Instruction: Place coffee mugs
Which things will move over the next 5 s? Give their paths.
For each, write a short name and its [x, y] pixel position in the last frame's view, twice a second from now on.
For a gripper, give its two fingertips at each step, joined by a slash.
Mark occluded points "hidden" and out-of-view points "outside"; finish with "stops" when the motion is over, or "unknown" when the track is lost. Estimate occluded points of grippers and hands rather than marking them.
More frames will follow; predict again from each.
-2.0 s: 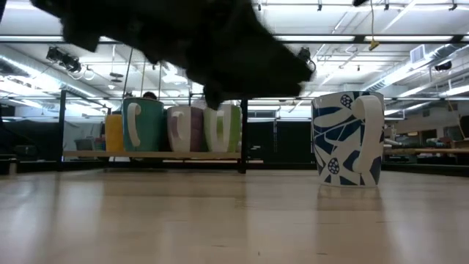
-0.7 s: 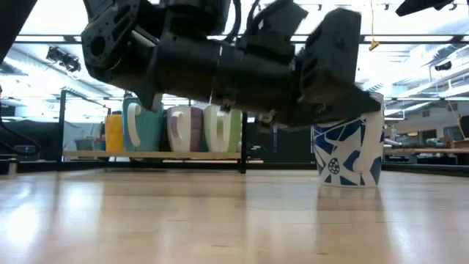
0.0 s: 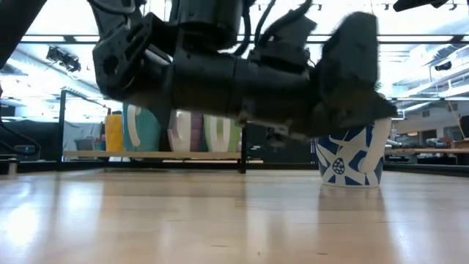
blue and white patterned mug: [352, 139] [354, 139] [350, 139] [337, 137] [264, 128] [192, 118] [135, 106] [92, 88] [92, 87] [99, 77] [95, 70]
robot's left gripper: [380, 115]/[400, 106] [396, 119]/[420, 111] [400, 113]/[405, 111] [405, 111]/[408, 110] [301, 100]/[302, 99] [203, 87]/[204, 86] [142, 82]/[142, 82] [102, 68]/[102, 67] [101, 71]/[101, 71] [103, 58]/[103, 57] [94, 40]/[94, 39]
robot's right gripper: [403, 0]/[395, 11] outside/[396, 11] outside/[398, 11] outside/[399, 11] [410, 11]/[400, 22] [407, 8]/[397, 20] [396, 21]/[386, 28] [352, 45]/[348, 47] [322, 56]/[318, 59] [301, 41]/[295, 48] [270, 40]/[264, 45]

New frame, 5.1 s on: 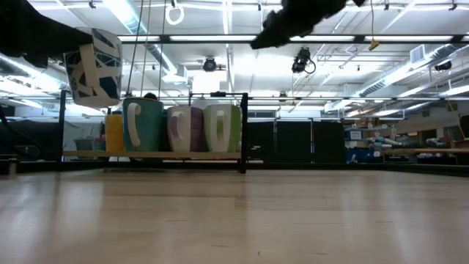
blue and white patterned mug: [93, 68] [89, 63] [89, 60] [97, 52] [117, 47] [141, 42] [149, 42] [134, 49] [119, 56] [111, 76] [103, 87]
robot's left gripper: [92, 37]/[91, 37] [77, 26]/[76, 24] [66, 13]/[64, 11] [76, 5]/[74, 3] [109, 7]/[108, 6] [135, 10]/[133, 8] outside [106, 14]/[104, 13] [104, 26]/[103, 25] [114, 58]/[114, 57] [106, 47]/[105, 46]
robot's right gripper: [258, 41]/[253, 46] [210, 24]/[204, 28] [185, 13]/[178, 18] [180, 10]/[175, 15] outside/[197, 1] outside outside outside outside outside outside

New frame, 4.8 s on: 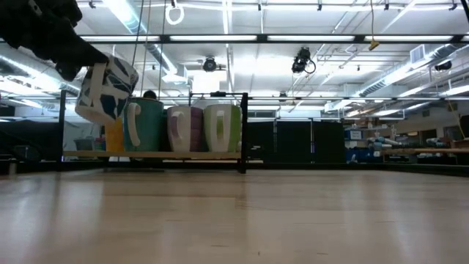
blue and white patterned mug: [106, 88] [99, 85] [94, 95] [90, 101] [86, 107] [84, 110] [84, 110] [85, 109] [85, 110] [86, 114] [87, 119]
robot's left gripper: [109, 62]/[109, 61] [105, 57]/[104, 56] [107, 73]/[108, 72] [107, 84]/[107, 83] [104, 100]/[104, 100] [104, 96]/[105, 96] [104, 95]/[105, 95] [106, 97]/[107, 97] [106, 90]/[106, 90] [107, 101]/[108, 101] [110, 110]/[111, 110]
robot's right gripper: outside outside outside outside outside outside outside outside/[194, 3] [188, 7]/[182, 12] [192, 5]/[186, 11] [192, 7]/[186, 13]

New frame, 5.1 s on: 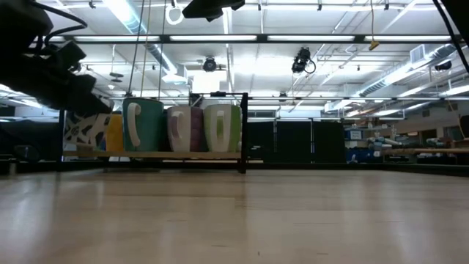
blue and white patterned mug: [87, 120] [93, 122] [99, 124] [105, 124] stops
robot's left gripper: [111, 109]/[111, 109] [112, 112]/[113, 112] [120, 117]/[121, 117] [127, 114]/[128, 114] [128, 116]/[129, 116] [124, 122]/[127, 122] [122, 121]/[129, 121] [124, 123]/[131, 122] [126, 120]/[132, 120] [120, 119]/[127, 118] [115, 108]/[122, 107]

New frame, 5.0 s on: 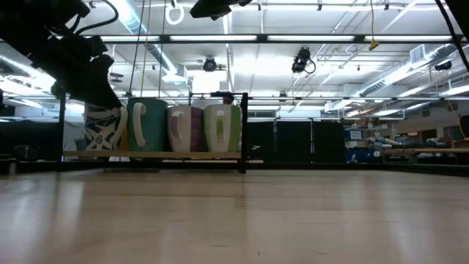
robot's left gripper: [115, 108]/[122, 107] [118, 103]/[124, 99] [103, 101]/[107, 101] [108, 100]/[112, 100] [104, 87]/[111, 87] [109, 100]/[116, 100] [116, 100]/[124, 100] [117, 103]/[123, 103] [120, 109]/[123, 109] [119, 107]/[120, 107] [113, 106]/[114, 107]
robot's right gripper: [201, 6]/[194, 13] [218, 5]/[210, 12] [245, 11]/[238, 19] [258, 43]/[252, 47] [259, 53]/[255, 56] [261, 56]/[256, 58] [260, 53]/[255, 56] [260, 50]/[255, 53] [259, 49]/[254, 52] [259, 47]/[254, 50] [259, 45]/[254, 48]

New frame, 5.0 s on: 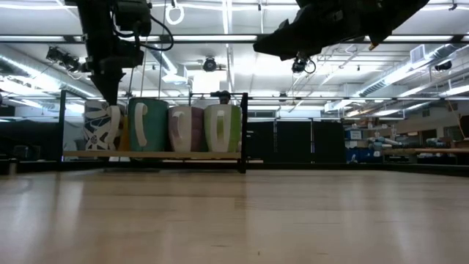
blue and white patterned mug: [103, 125] [107, 125] [105, 125] [103, 125] [102, 122] [104, 122] [103, 123] [102, 125] [99, 127] [99, 127] [94, 125]
robot's left gripper: [113, 106]/[114, 107] [111, 107]/[112, 107] [100, 107]/[100, 107] [100, 107]/[100, 107] [99, 100]/[98, 100] [102, 100]/[102, 100] [99, 102]/[98, 102] [96, 106]/[95, 106] [93, 107]/[91, 107] [93, 106]/[91, 107] [100, 97]/[96, 98]
robot's right gripper: [259, 45]/[254, 48] [259, 44]/[254, 48] [259, 43]/[254, 47] [260, 40]/[254, 44] [262, 43]/[256, 46] [262, 41]/[255, 45] [262, 41]/[255, 44] [262, 41]/[255, 44] [261, 39]/[255, 43] [260, 36]/[254, 40] [259, 35]/[253, 39]

